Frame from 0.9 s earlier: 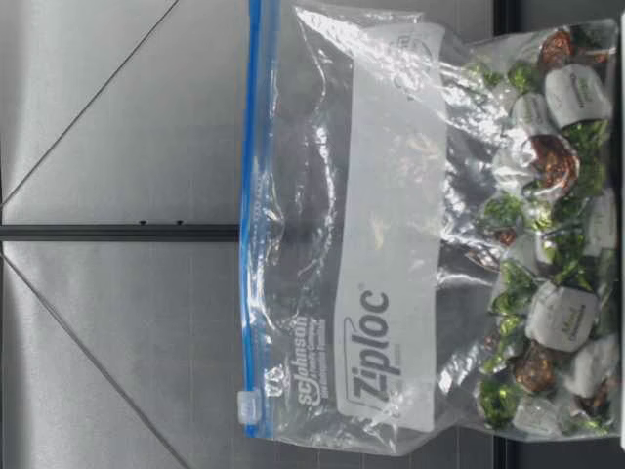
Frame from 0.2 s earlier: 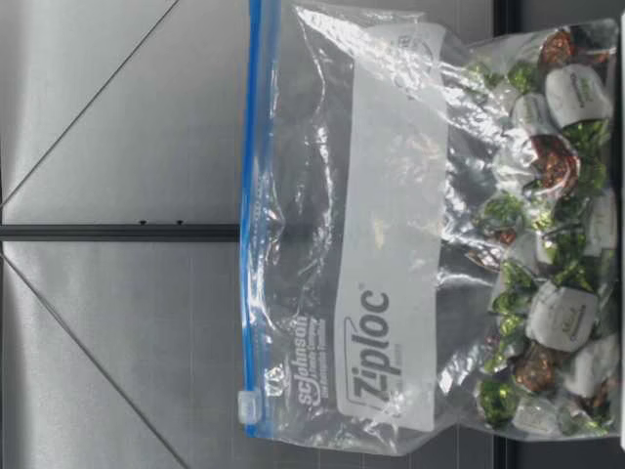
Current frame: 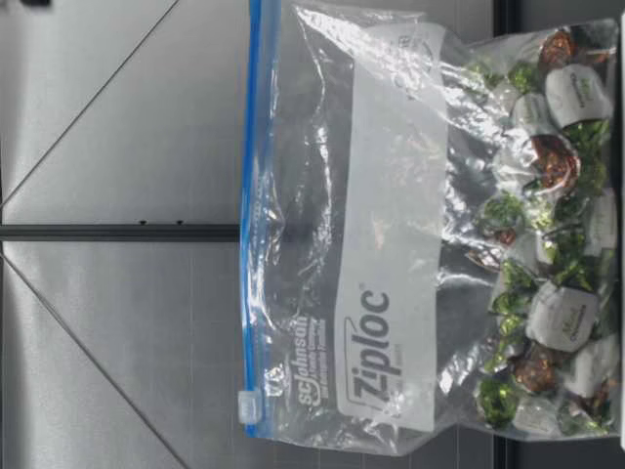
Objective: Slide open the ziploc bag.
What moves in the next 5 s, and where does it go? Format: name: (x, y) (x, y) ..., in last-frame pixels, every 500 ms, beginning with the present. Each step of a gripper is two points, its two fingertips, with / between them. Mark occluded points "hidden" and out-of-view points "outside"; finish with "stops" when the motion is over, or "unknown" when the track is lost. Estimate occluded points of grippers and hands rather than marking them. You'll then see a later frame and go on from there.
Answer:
clear ziploc bag of candies: (424, 229) (424, 229) (425, 228) (425, 226) (425, 225) (427, 225) (428, 224) (428, 223) (429, 229) (431, 238) (433, 238)
robot's right gripper: outside (73, 328)/(113, 312) (138, 407)/(190, 367) (179, 415)/(224, 373) (213, 433)/(253, 389) (235, 412)/(248, 398) (249, 379)/(252, 376) (263, 234)/(265, 235) (268, 81)/(270, 84) (280, 16)/(282, 21) (300, 4)/(303, 13)

